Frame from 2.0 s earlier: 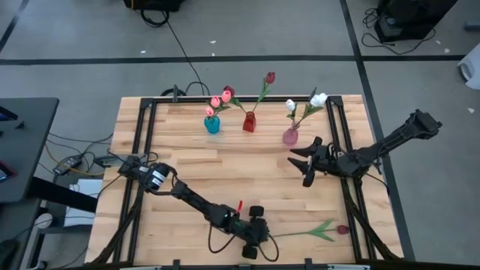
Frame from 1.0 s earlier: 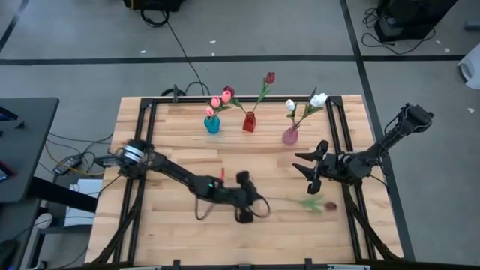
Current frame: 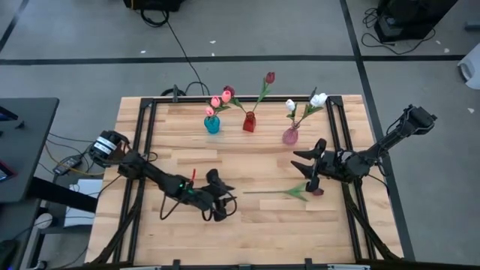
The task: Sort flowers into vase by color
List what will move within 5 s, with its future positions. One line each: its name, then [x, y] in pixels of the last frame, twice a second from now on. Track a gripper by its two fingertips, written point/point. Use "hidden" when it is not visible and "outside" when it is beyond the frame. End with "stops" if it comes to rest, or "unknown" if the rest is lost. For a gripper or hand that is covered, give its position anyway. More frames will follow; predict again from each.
dark red tulip: [289, 191] [289, 191] [289, 191] [289, 191] [288, 190] [283, 186] [277, 181] [271, 176] [261, 173] [257, 172] [253, 173]
robot's left gripper: [235, 189]/[237, 197] [249, 192]/[250, 201] [271, 189]/[273, 197] [273, 187]/[273, 193] [278, 187]/[279, 193] [282, 187]/[283, 193] [280, 190]/[280, 190] [263, 178]/[263, 178] [250, 172]/[250, 172] stops
robot's right gripper: [291, 162]/[293, 153] [291, 162]/[293, 153] [291, 163]/[293, 153] [291, 163]/[293, 153] [295, 165]/[296, 155] [301, 171]/[302, 160] [301, 174]/[302, 163] [303, 176]/[304, 164] [298, 171]/[300, 160] [281, 151]/[284, 141] [272, 149]/[276, 141]

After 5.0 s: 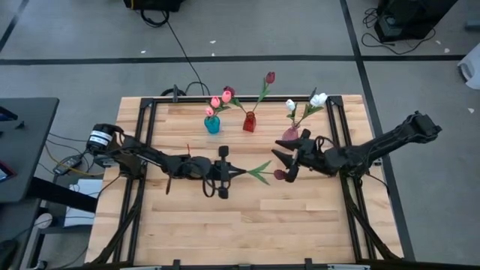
dark red tulip: [253, 173] [239, 165] [237, 160] [235, 155] [239, 160] [241, 162] [241, 163] [242, 164] [243, 165] [246, 166] [245, 156]
robot's left gripper: [247, 171]/[247, 171] [232, 165]/[232, 165] [227, 164]/[227, 164] [227, 159]/[227, 160] [230, 161]/[230, 161] [234, 163]/[234, 163] [234, 163]/[234, 163] [235, 165]/[235, 165] [236, 165]/[236, 165] stops
robot's right gripper: [272, 149]/[276, 141] [256, 159]/[260, 151] [249, 164]/[253, 155] [251, 168]/[254, 159] [238, 173]/[240, 164] [234, 166]/[236, 157] [233, 168]/[234, 160] [233, 168]/[234, 161] [232, 167]/[233, 160] [232, 167]/[232, 163] [233, 163]/[233, 162]

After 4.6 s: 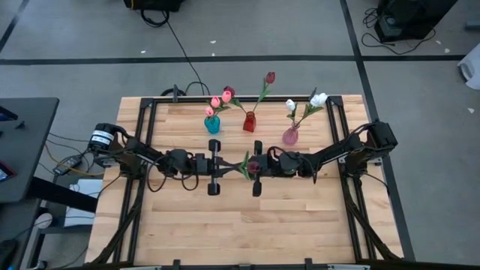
dark red tulip: [247, 167] [244, 153] [242, 140] [240, 122] [244, 106] [249, 101] [251, 109] stops
short white tulip: [292, 115] [292, 115] [292, 115] [292, 115] [292, 115] [292, 115] [292, 115] [293, 116] [302, 124] stops
robot's left gripper: [239, 168]/[239, 168] [239, 162]/[239, 163] [225, 148]/[227, 155] [220, 145]/[222, 151] [217, 143]/[219, 149] [217, 143]/[219, 149] [217, 143]/[219, 149] [211, 138]/[214, 144] [197, 136]/[199, 139] stops
robot's right gripper: [232, 166]/[232, 164] [233, 161]/[233, 160] [238, 148]/[238, 148] [240, 126]/[240, 126] [245, 109]/[245, 109] [248, 108]/[248, 108] [248, 114]/[252, 112] [255, 122]/[261, 117] [264, 138]/[269, 131] [263, 168]/[261, 158] [292, 172]/[285, 161]

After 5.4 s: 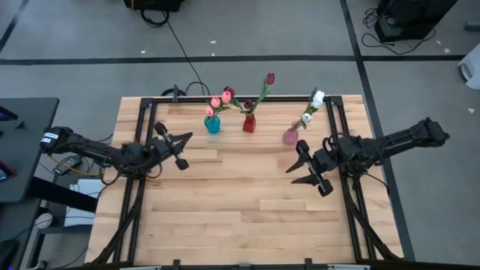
robot's left gripper: [193, 133]/[193, 134] [184, 134]/[185, 135] [179, 140]/[179, 141] [176, 142]/[176, 142] [178, 141]/[178, 141] [178, 133]/[178, 133] [179, 137]/[180, 138] stops
robot's right gripper: [292, 182]/[286, 172] [309, 171]/[305, 160] [310, 160]/[308, 150] [302, 152]/[301, 149] [305, 139]/[305, 139] [303, 141]/[303, 140] [303, 132]/[303, 132] stops

